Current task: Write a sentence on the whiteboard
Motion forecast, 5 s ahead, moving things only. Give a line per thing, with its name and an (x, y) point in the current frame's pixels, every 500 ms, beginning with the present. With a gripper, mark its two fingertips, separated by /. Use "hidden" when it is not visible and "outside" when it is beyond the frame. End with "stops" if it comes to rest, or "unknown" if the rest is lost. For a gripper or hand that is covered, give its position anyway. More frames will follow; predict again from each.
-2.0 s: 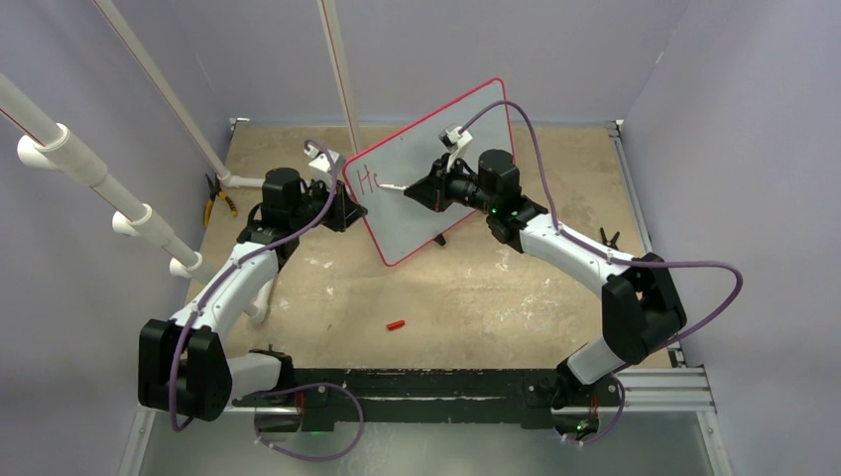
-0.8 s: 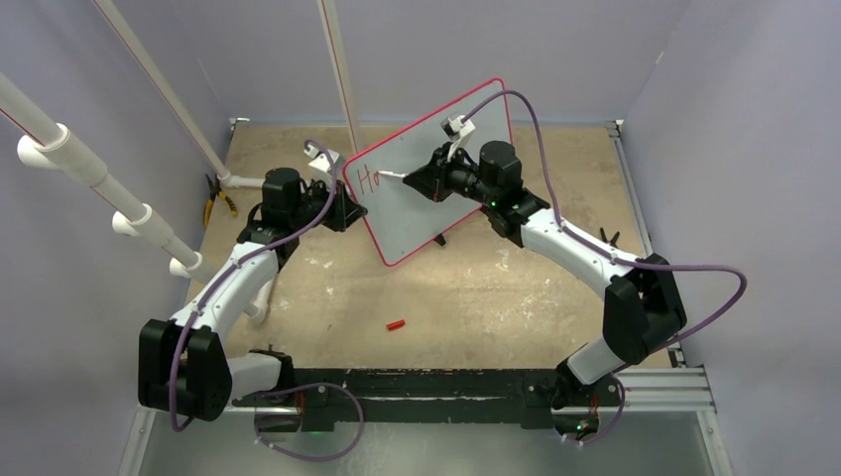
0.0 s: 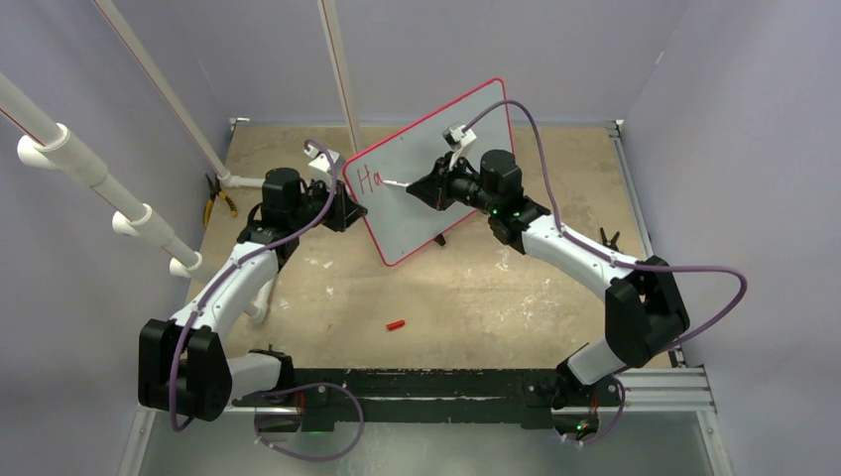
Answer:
white marker with red tip: (403, 185) (406, 185) (411, 179) (416, 169) (411, 164) (409, 165) (408, 171) (410, 191) (410, 185) (406, 174) (407, 171)
robot's right gripper: (410, 186)/(411, 185) (412, 186)/(413, 185) (416, 181)/(417, 180) (424, 171)/(426, 171) (418, 164)/(419, 163) (415, 167)/(416, 166) (413, 171)/(414, 170) (417, 195)/(418, 194) (419, 186)/(420, 185) (413, 174)/(414, 173) (412, 173)/(413, 172)

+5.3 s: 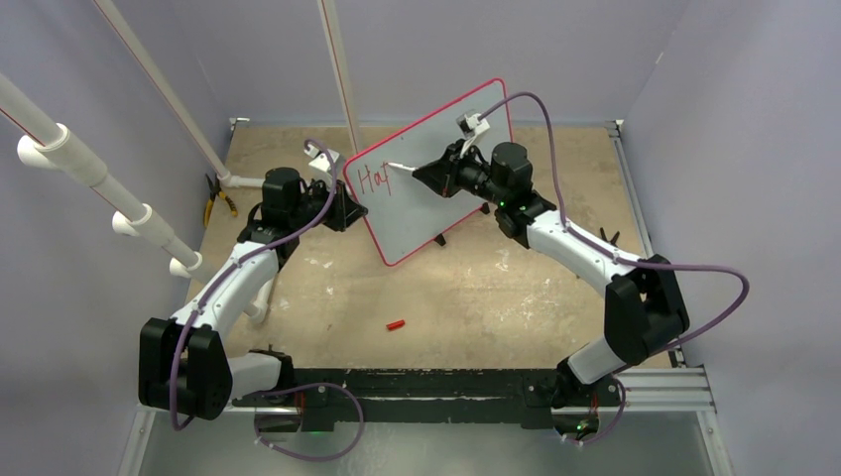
robot's right gripper: (416, 170)/(417, 170) (420, 175)/(421, 174) (419, 181)/(420, 181) (416, 184)/(417, 183) (424, 175)/(425, 174) (423, 169)/(424, 169) (422, 167)/(423, 167) (427, 192)/(428, 192) (430, 179)/(431, 178) (422, 169)/(423, 169) (423, 168)/(424, 168)

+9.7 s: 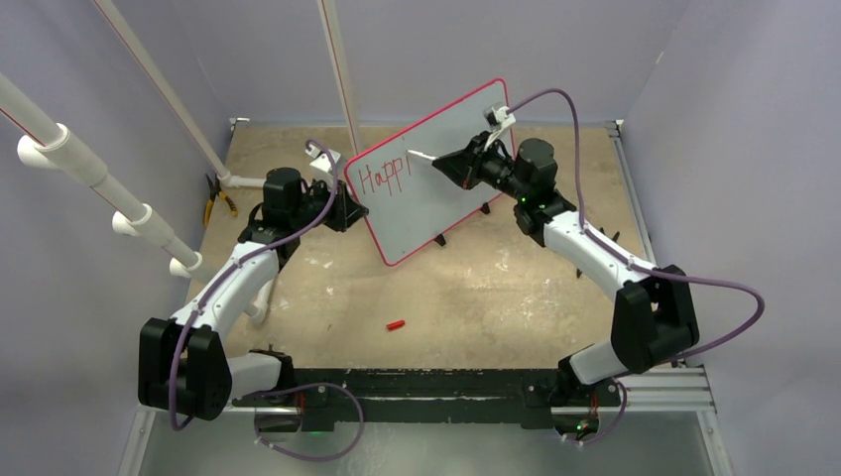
white marker with red tip: (428, 158) (427, 160) (430, 160) (431, 161) (432, 174) (433, 172) (434, 165) (435, 159) (438, 163) (442, 169) (446, 165)
robot's right gripper: (435, 160)/(436, 160) (432, 162)/(433, 162) (437, 162)/(438, 161) (436, 164)/(438, 163) (438, 177)/(439, 177) (437, 175)/(438, 174) (437, 164)/(438, 163) (442, 160)/(443, 160) (444, 167)/(445, 167) (446, 172)/(447, 172) (451, 167)/(452, 167)

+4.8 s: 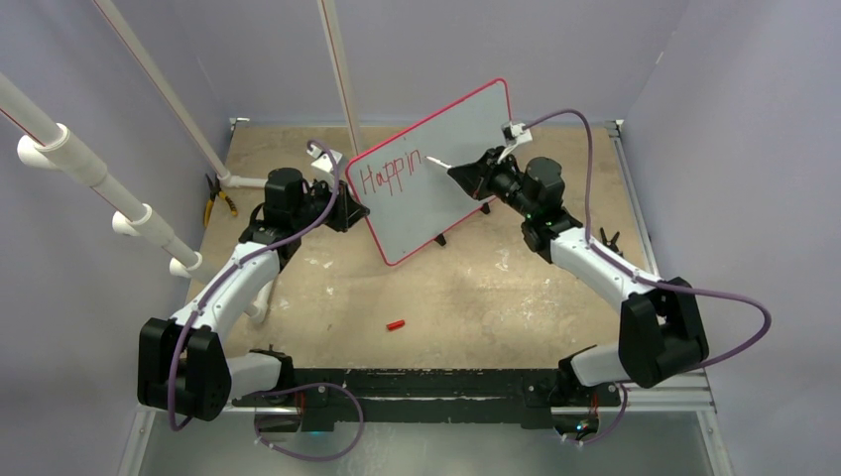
white marker with red tip: (447, 166) (445, 164) (449, 161) (446, 154) (446, 169) (448, 171) (454, 160) (453, 149) (453, 153) (453, 158) (455, 163)
robot's right gripper: (451, 168)/(453, 168) (450, 166)/(452, 166) (455, 161)/(456, 161) (451, 157)/(452, 157) (450, 171)/(451, 171) (453, 171)/(454, 171) (461, 162)/(463, 161) (460, 151)/(461, 151) (458, 153)/(459, 153) (457, 163)/(458, 163) (461, 166)/(462, 166)

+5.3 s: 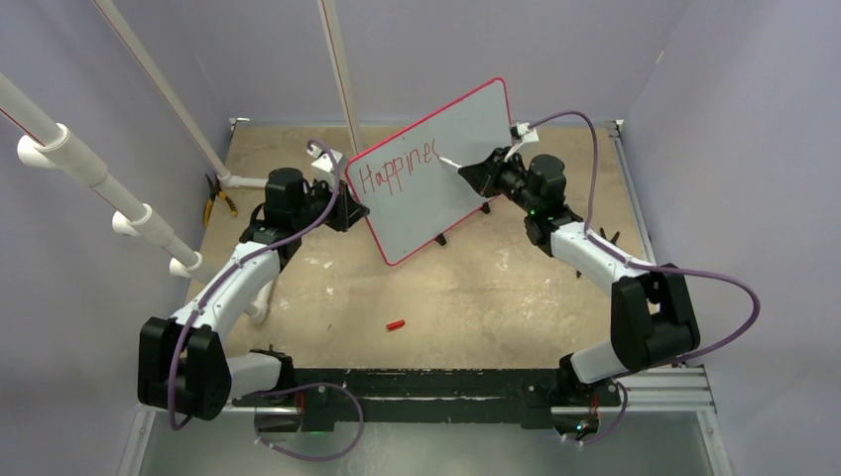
white marker with red tip: (457, 167) (457, 176) (461, 149) (460, 150) (461, 157) (463, 160) (464, 160) (466, 169) (471, 163) (480, 145) (477, 145)
robot's right gripper: (462, 168)/(463, 168) (462, 178)/(463, 178) (466, 152)/(467, 151) (465, 153)/(467, 153) (466, 161)/(467, 161) (468, 163)/(469, 163) (469, 163)/(471, 162) (473, 175)/(474, 174) (476, 169)/(477, 168) (484, 147)/(485, 146) (482, 147)/(483, 147)

